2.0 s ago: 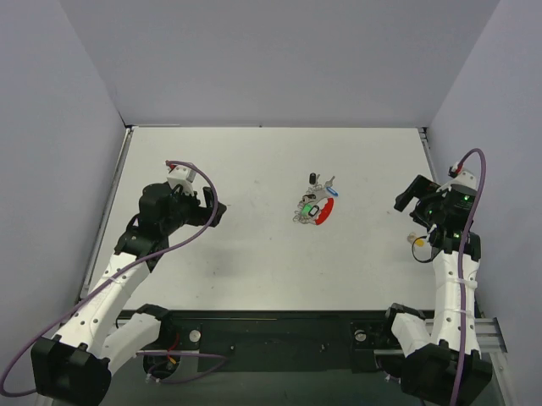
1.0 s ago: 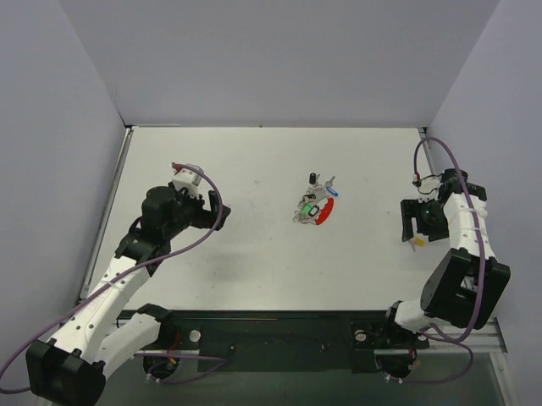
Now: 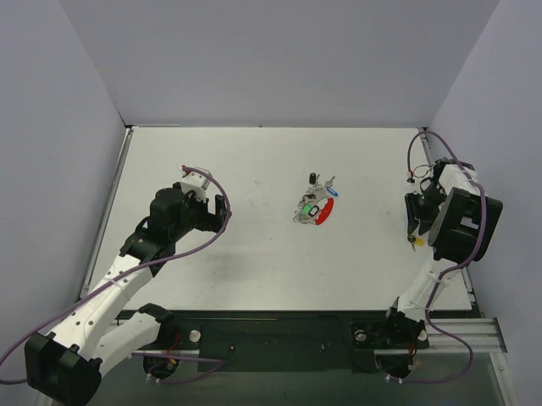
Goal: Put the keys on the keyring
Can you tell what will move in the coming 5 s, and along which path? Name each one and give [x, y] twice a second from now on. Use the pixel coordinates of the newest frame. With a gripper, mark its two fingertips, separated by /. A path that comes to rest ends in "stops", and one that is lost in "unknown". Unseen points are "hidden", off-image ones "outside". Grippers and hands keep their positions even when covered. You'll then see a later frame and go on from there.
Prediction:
key with yellow tag: [416, 242] [416, 242] [415, 243] [407, 240] [382, 230] [349, 259] [340, 267] stops
robot's left gripper: [204, 204]/[230, 213] [205, 204]/[230, 213] [205, 204]/[230, 213] [204, 204]/[230, 213] [237, 211]/[252, 226] [307, 263]/[312, 281] [328, 258]/[330, 266] [332, 261]/[334, 267] [338, 260]/[339, 264] stops
robot's right gripper: [410, 235]/[419, 235] [412, 236]/[418, 236] [411, 237]/[416, 238] [409, 236]/[411, 236] [380, 227]/[381, 226] [347, 257]/[347, 255] [343, 263]/[342, 260] stops

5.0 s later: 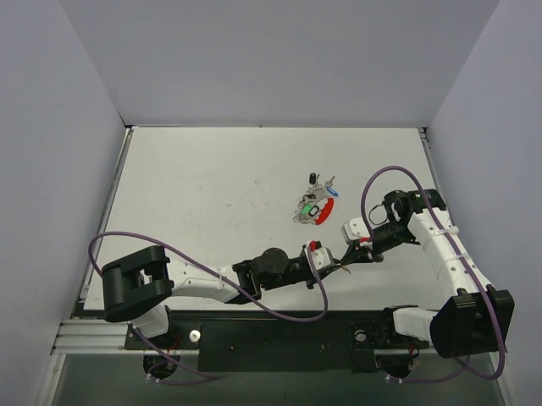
key with yellow tag: [342, 267] [341, 267] [340, 267] [337, 267] [335, 266] [335, 269] [333, 271] [333, 268] stops
robot's left gripper: [340, 262]/[341, 266] [340, 263]/[340, 263] [340, 263]/[341, 265] [338, 263]/[338, 263] [333, 260]/[333, 260] [333, 263]/[333, 263] [332, 263]/[332, 263] [332, 265]/[332, 265] [319, 259]/[320, 263] [327, 260]/[329, 265] [330, 259]/[331, 263]

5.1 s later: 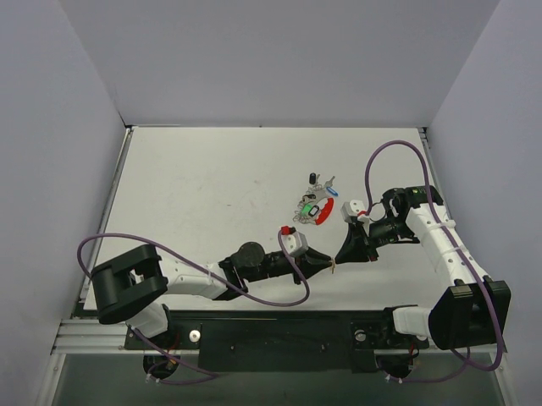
key with yellow tag: [333, 266] [335, 266] [332, 264] [333, 270] [332, 269] [333, 270] [342, 264] [367, 254] [378, 255] [371, 245] [365, 234]
robot's left gripper: [331, 259]/[332, 263] [334, 263]/[334, 263] [332, 257]/[332, 257] [334, 264]/[334, 264] [331, 263]/[331, 263] [332, 264]/[332, 264] [319, 249]/[322, 255] [263, 218]/[273, 235] [251, 234]/[259, 251] [249, 232]/[257, 249] [250, 230]/[258, 247]
robot's right gripper: [336, 262]/[335, 259] [336, 262]/[335, 260] [338, 267]/[334, 255] [339, 265]/[336, 256] [336, 267]/[334, 261] [335, 266]/[334, 263] [341, 258]/[341, 256] [378, 245]/[378, 243] [380, 254]/[381, 253] [374, 243]/[376, 243] [365, 227]/[367, 226]

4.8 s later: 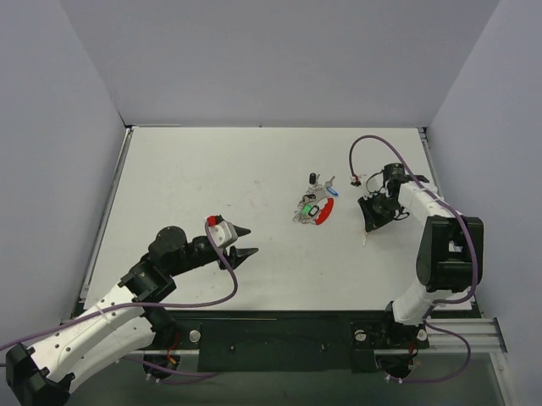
key with yellow tag: [365, 237] [364, 229] [390, 268] [378, 259] [367, 245] [366, 237] stops
robot's right gripper: [368, 231]/[369, 230] [369, 226]/[371, 225] [397, 266]/[398, 264] [383, 252]/[384, 251] [365, 240]/[366, 239] [362, 236]/[363, 235] [361, 236]/[363, 235] [359, 235]/[361, 234] [357, 232]/[360, 230] [356, 231]/[360, 228] [357, 229]/[362, 226]

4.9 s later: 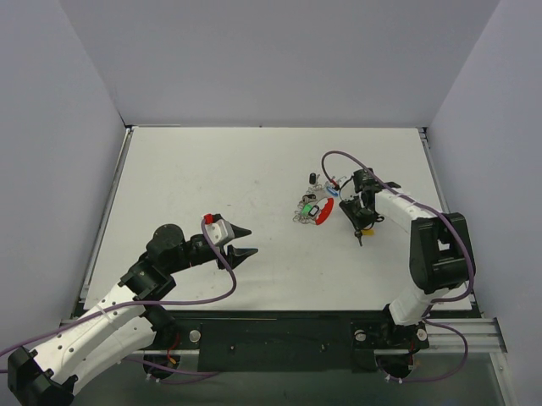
robot's left gripper: [251, 232]/[258, 248] [249, 229]/[257, 248] [256, 214]/[271, 224] [234, 213]/[251, 229] [228, 212]/[245, 230] stops
robot's right gripper: [357, 229]/[362, 226] [354, 229]/[361, 225] [343, 226]/[357, 214] [322, 184]/[334, 175] [317, 191]/[324, 186] [295, 208]/[300, 203] [293, 209]/[297, 203] [294, 214]/[297, 208] stops

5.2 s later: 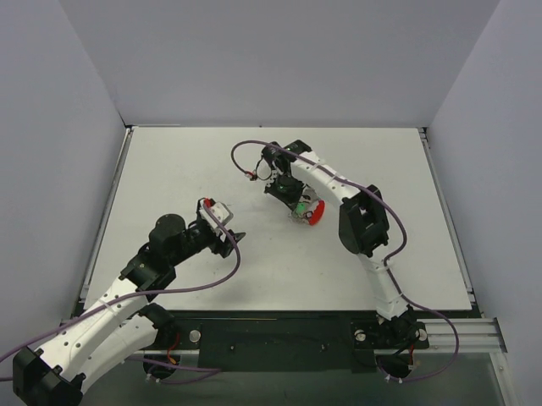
red keyring with tagged keys: [309, 205] [296, 228] [305, 244] [302, 249] [301, 253] [300, 257] stops
robot's left gripper: [229, 213]/[245, 233] [247, 217]/[259, 238] [284, 235]/[292, 254] [274, 225]/[278, 237] [289, 248]/[290, 258] [287, 248]/[288, 254] [288, 250]/[289, 255] [293, 251]/[294, 256] [296, 250]/[296, 250] stops
robot's right gripper: [294, 209]/[295, 208] [301, 217]/[302, 216] [302, 225]/[303, 224] [304, 235]/[304, 233] [303, 242]/[303, 240] [302, 244]/[302, 242] stops

